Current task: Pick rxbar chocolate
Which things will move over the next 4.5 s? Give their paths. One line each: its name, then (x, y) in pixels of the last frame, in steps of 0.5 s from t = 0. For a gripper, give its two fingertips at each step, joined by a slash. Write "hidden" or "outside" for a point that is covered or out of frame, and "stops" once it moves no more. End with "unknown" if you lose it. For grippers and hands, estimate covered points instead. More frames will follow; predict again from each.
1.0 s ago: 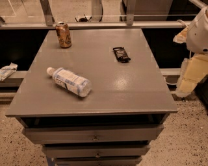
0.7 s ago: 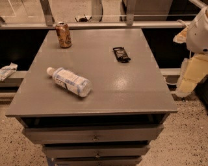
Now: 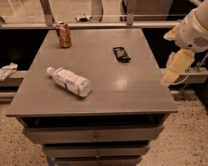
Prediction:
black rxbar chocolate bar: (122, 55) (122, 55) (122, 55) (122, 55) (122, 55) (121, 54) (121, 54) (119, 52) (119, 49) (113, 39)
robot gripper: (164, 84)/(164, 75) (145, 73)/(147, 65) (129, 65)/(131, 58) (123, 64)/(127, 57) (118, 63)/(124, 55) (119, 62)/(124, 55) (122, 59)/(124, 55) (124, 56)/(125, 53) (126, 49)/(125, 46) (121, 39)/(120, 36)

